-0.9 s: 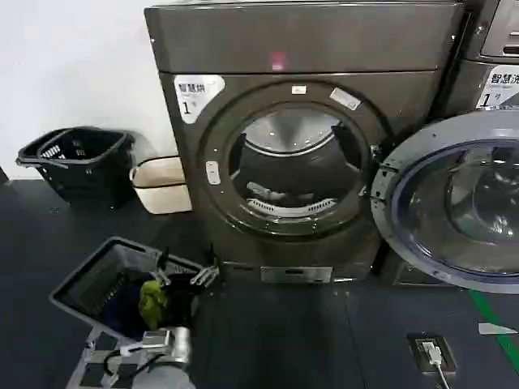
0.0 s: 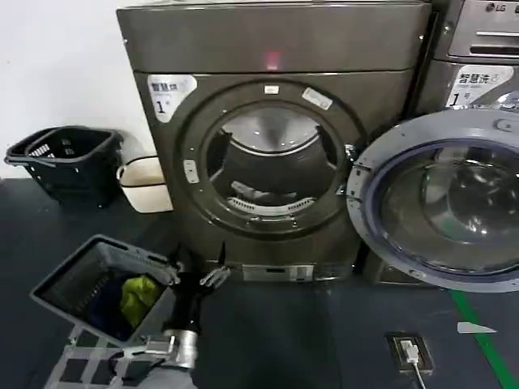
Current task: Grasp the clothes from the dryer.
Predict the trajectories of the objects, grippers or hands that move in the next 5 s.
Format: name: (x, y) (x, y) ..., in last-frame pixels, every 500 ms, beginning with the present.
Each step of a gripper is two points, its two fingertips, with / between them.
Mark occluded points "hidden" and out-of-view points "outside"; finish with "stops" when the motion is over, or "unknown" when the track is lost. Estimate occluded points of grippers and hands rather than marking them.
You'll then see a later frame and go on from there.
white cloth: (261, 194) (246, 194) (236, 194) (229, 194) (223, 199) (223, 208) (221, 219) (222, 228) stops
black two-finger gripper: (179, 242)/(224, 241) (180, 241)/(224, 240) (181, 241)/(225, 240) (181, 242)/(224, 241) (178, 242)/(223, 241) (179, 241)/(223, 241) (180, 241)/(224, 242) (181, 229)/(223, 231) (187, 196)/(223, 200) (213, 178)/(242, 192) (203, 216)/(231, 223)

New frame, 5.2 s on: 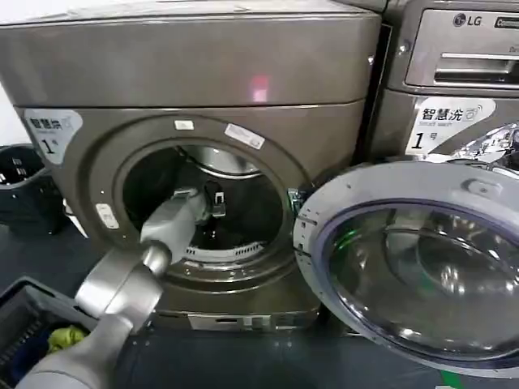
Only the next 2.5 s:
white cloth: (222, 230) (222, 230) (224, 227) (239, 207) (233, 184) (218, 177)
black two-finger gripper: (200, 232)/(226, 235) (205, 232)/(222, 234) (215, 223)/(221, 224) (231, 196)/(236, 200) (221, 170)/(226, 172) (204, 170)/(209, 171)

